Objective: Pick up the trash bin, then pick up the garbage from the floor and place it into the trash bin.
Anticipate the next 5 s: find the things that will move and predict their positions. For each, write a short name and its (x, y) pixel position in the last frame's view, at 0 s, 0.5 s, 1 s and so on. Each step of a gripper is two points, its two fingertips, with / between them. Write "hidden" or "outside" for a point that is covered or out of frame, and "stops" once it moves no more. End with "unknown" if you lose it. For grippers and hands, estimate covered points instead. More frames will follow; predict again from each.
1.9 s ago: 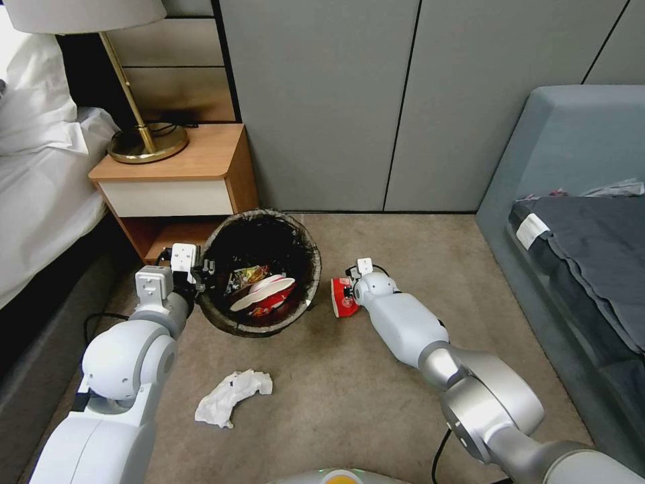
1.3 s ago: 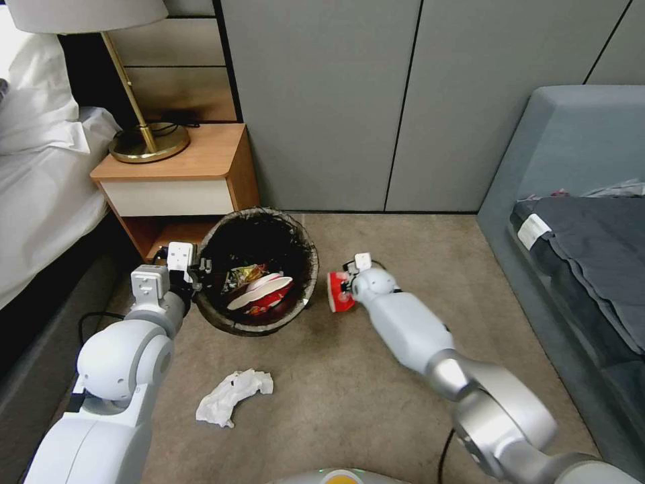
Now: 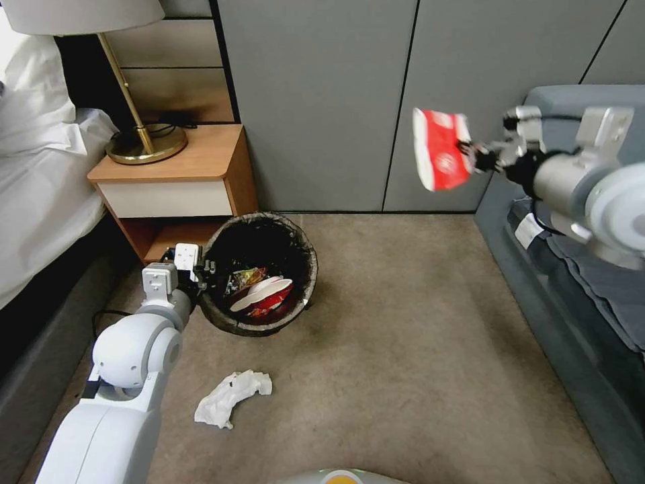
flattened red paper cup: (441, 149) (317, 148) (276, 211) (283, 235) (264, 248) (263, 258) (265, 262) (266, 265) stops
crumpled white tissue: (233, 396) (233, 396) (233, 396) (233, 396) (233, 396) (233, 396) (233, 396) (233, 396) (233, 396) (237, 394) (245, 389)
robot's left gripper: (211, 250)/(211, 250) (208, 251)/(208, 251) (204, 249)/(204, 249) (205, 250)/(206, 250) (205, 251)/(205, 251) (204, 251)/(204, 251) (203, 249)/(203, 249) (199, 244)/(200, 244) (200, 247)/(200, 247) (205, 247)/(206, 247) (207, 244)/(207, 244)
robot's right gripper: (443, 133)/(443, 133) (315, 137)/(315, 137) (293, 206)/(293, 206) (299, 223)/(299, 224) (266, 237)/(266, 237) (290, 231)/(272, 237) (308, 222)/(267, 233) (494, 82)/(437, 89) (586, 181)/(519, 182) (573, 214)/(510, 210) (567, 215)/(506, 212)

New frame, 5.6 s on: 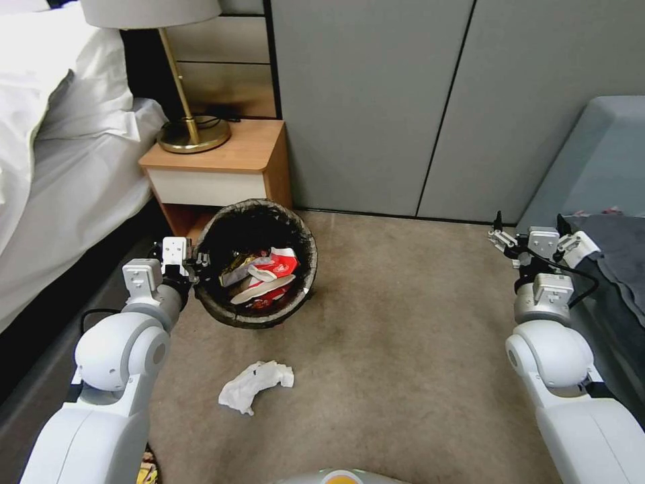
round black trash bin: (255, 264) (254, 263) (254, 263) (255, 264) (256, 265) (258, 266) (259, 268) (261, 270) (260, 273) (260, 277) (260, 280)
flattened red paper cup: (273, 264) (272, 263) (272, 263) (273, 264) (274, 265) (276, 266) (277, 268) (278, 271) (276, 274) (276, 277) (276, 280)
crumpled white tissue: (254, 384) (278, 377) (301, 370) (326, 367) (352, 369) (379, 375) (401, 380) stops
yellow snack wrapper: (144, 467) (168, 440) (191, 416) (218, 397) (243, 381) (270, 371) (292, 364) stops
robot's left gripper: (205, 242)/(205, 242) (203, 242)/(204, 242) (204, 242)/(204, 242) (205, 243)/(205, 243) (206, 244)/(206, 244) (205, 244)/(205, 244) (208, 244)/(208, 244) (210, 245)/(210, 245) (209, 248)/(209, 248) (211, 252)/(211, 252) (212, 255)/(212, 255)
robot's right gripper: (561, 215)/(501, 212) (560, 216)/(501, 213) (559, 217)/(500, 214) (557, 214)/(498, 212) (552, 216)/(494, 214) (551, 215)/(494, 213) (549, 219)/(492, 217) (510, 225)/(460, 230) (433, 252)/(400, 264) (404, 301)/(376, 316) (388, 329)/(361, 349)

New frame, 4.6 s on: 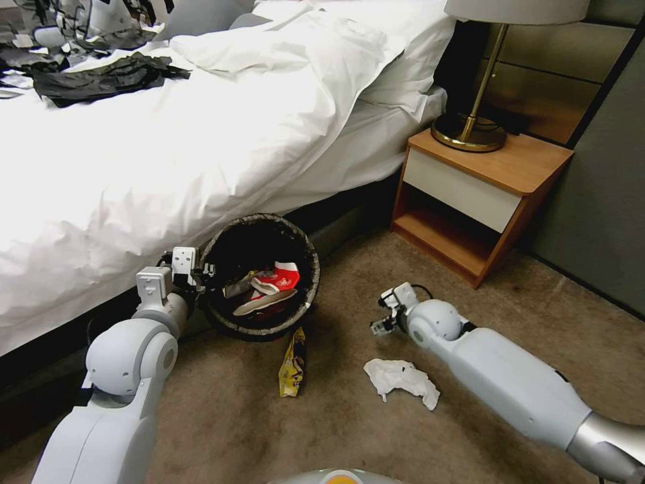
crumpled white tissue: (401, 380) (401, 380) (401, 380) (401, 380) (400, 373) (398, 361) (394, 330) (383, 217) (334, 171) (249, 217) (250, 244)
robot's right gripper: (401, 306)/(372, 322) (384, 334)/(357, 356) (383, 354)/(358, 378) (402, 365)/(376, 388) (389, 366)/(376, 377) (381, 366)/(381, 366) (384, 326)/(384, 326) (419, 181)/(418, 181) (298, 140)/(298, 140) (223, 212)/(223, 212) (231, 234)/(231, 234)

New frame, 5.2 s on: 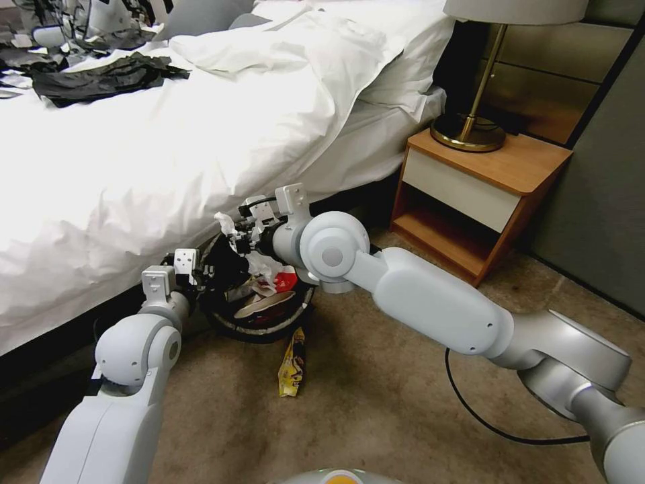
crumpled white tissue: (250, 254) (242, 294) (241, 294) (240, 293) (239, 294) (237, 295) (235, 296) (237, 296) stops
robot's right gripper: (233, 236)/(228, 237) (242, 237)/(210, 244) (253, 227)/(207, 235) (403, 125)/(356, 128) (503, 195)/(451, 199) (435, 268)/(396, 273) (383, 311)/(349, 319) (343, 322)/(310, 329) (318, 332)/(285, 341) (312, 335)/(280, 344) (319, 341)/(288, 349)

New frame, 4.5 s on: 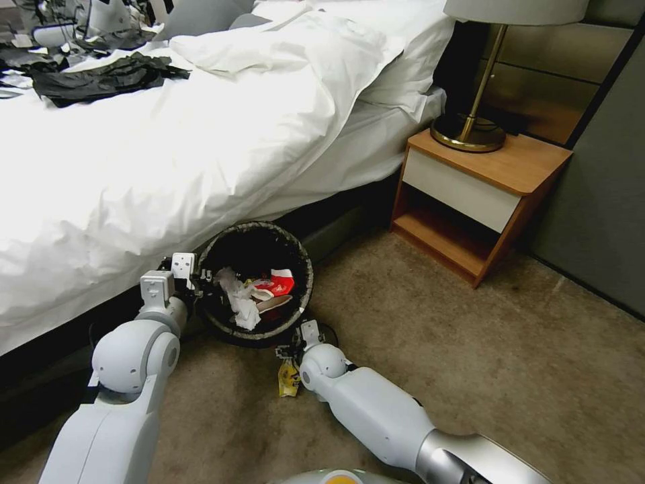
yellow snack wrapper: (292, 364) (292, 364) (291, 365) (292, 368) (303, 357) (334, 325) (401, 267) (402, 207) (353, 226) (303, 245) (262, 261)
robot's right gripper: (312, 335)/(280, 344) (319, 341)/(288, 349) (314, 346)/(287, 354) (297, 351)/(286, 354) (297, 350)/(297, 350) (323, 309)/(322, 309) (409, 251)/(409, 251) (404, 169)/(403, 169) (320, 161)/(320, 161) (264, 209)/(263, 210) (260, 244)/(259, 244)

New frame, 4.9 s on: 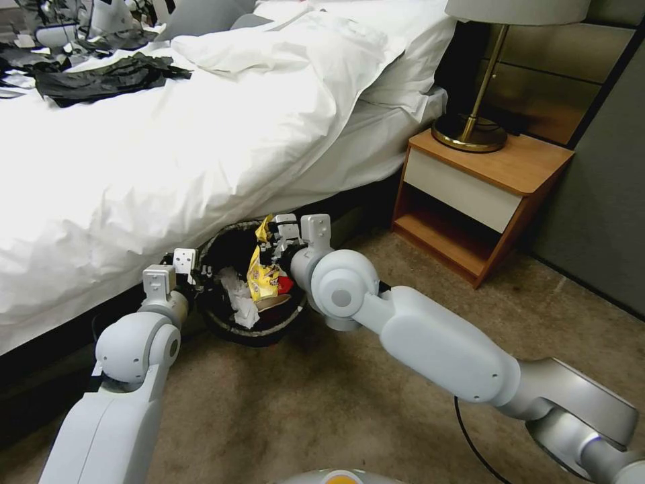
robot's right gripper: (260, 242)/(260, 242) (268, 239)/(248, 239) (270, 233)/(226, 233) (282, 197)/(232, 196) (469, 113)/(414, 113) (583, 188)/(516, 185) (556, 229)/(497, 220) (551, 226)/(493, 218) (548, 226)/(491, 218) (544, 229)/(487, 221) (542, 229)/(486, 222)

